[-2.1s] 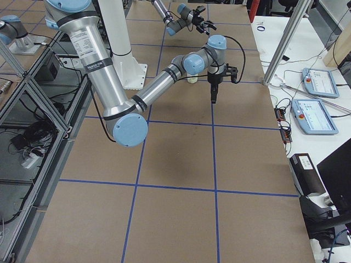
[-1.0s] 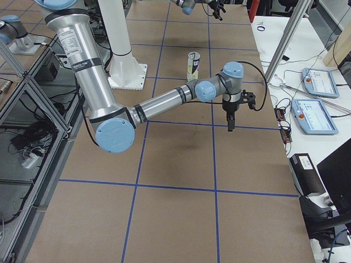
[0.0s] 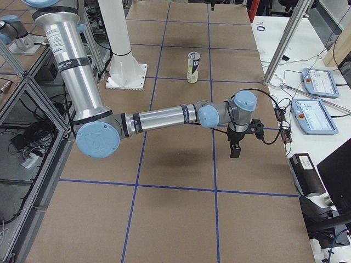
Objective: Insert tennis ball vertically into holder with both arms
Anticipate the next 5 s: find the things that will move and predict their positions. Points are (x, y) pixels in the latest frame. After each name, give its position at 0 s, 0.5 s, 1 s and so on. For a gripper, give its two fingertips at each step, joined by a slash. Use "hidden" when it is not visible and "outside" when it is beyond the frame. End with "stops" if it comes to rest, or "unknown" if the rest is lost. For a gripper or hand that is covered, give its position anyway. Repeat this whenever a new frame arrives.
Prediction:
robot's left gripper: (213, 6)/(212, 11) (205, 3)/(206, 7) outside/(199, 4) outside/(196, 3) (195, 0)/(196, 4) outside/(195, 4) outside/(193, 4) outside/(193, 1) outside/(194, 0) outside outside
robot's right gripper: (230, 141)/(232, 157) (225, 150)/(227, 167) (219, 158)/(221, 175) (218, 155)/(221, 173) (216, 155)/(218, 173) (214, 155)/(216, 172) (212, 152)/(215, 169) (210, 150)/(213, 167) (210, 151)/(212, 168) (208, 152)/(210, 169) (207, 153)/(209, 171)

